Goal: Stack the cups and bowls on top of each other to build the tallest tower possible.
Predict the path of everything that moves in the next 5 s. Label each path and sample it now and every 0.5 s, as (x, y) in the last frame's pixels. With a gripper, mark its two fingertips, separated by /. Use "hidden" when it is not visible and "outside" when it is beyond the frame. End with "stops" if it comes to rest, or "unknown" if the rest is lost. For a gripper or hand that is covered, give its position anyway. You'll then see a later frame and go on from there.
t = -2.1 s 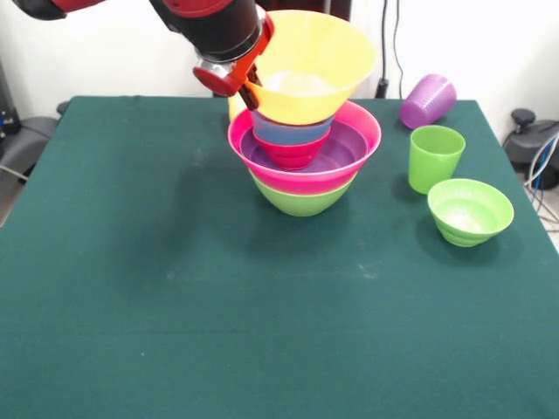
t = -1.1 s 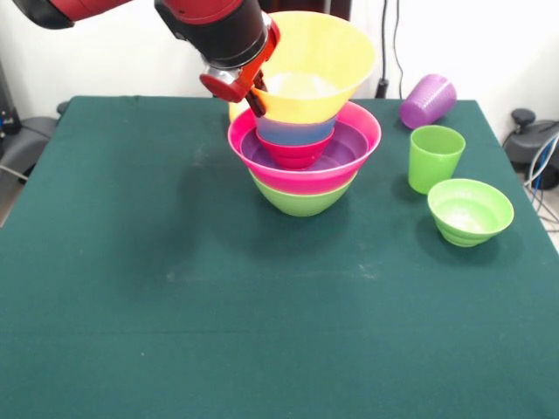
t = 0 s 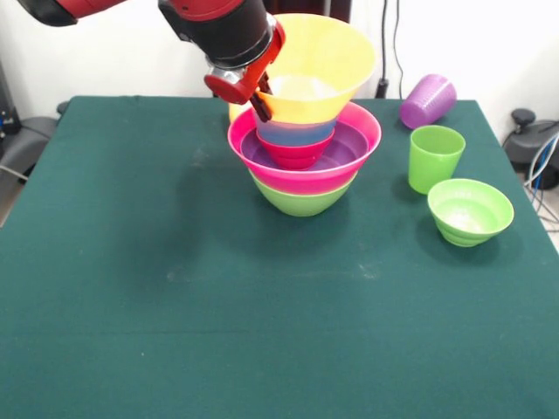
large yellow bowl: (304, 69) (303, 69) (302, 70) (302, 70) (302, 70) (300, 73) (300, 72) (300, 72) (298, 73) (296, 76) (295, 77)
gripper: (273, 111)/(273, 111) (273, 110)/(273, 110) (274, 109)/(274, 109) (274, 109)/(274, 109) (275, 109)/(275, 109) (284, 102)/(269, 126) (287, 109)/(271, 133) (287, 109)/(271, 133) (287, 109)/(271, 133) (292, 98)/(276, 122) (301, 76)/(285, 103)

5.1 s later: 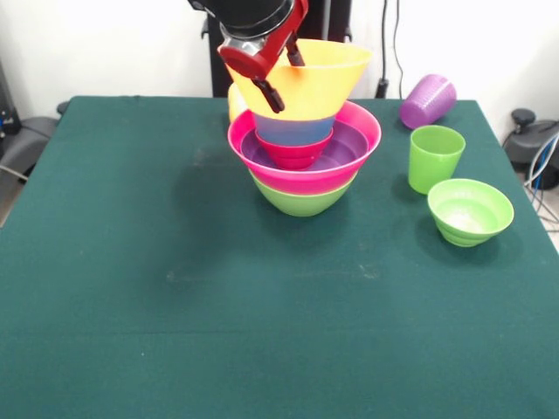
gripper: (302, 75)/(285, 101) (302, 69)/(286, 96) (301, 66)/(284, 93) (298, 40)/(282, 70) (301, 40)/(284, 70) (326, 38)/(308, 70) (349, 82)/(325, 112) (349, 137)/(316, 164) (355, 144)/(323, 170) (347, 150)/(316, 176) (324, 173)/(296, 195)

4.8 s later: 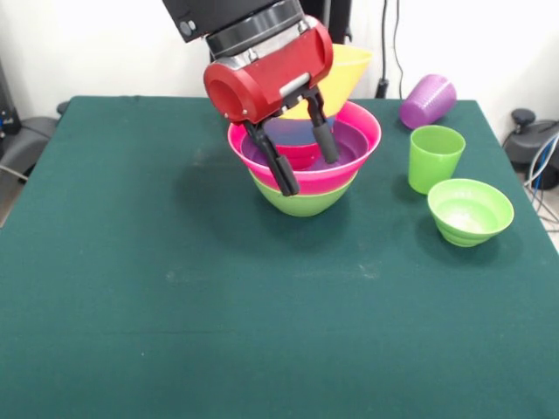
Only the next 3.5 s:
gripper: (330, 163)/(301, 187) (317, 183)/(292, 204) (312, 178)/(286, 200) (288, 177)/(260, 199) (274, 178)/(245, 200) (263, 177)/(234, 198) (279, 176)/(250, 198) (300, 175)/(272, 197)

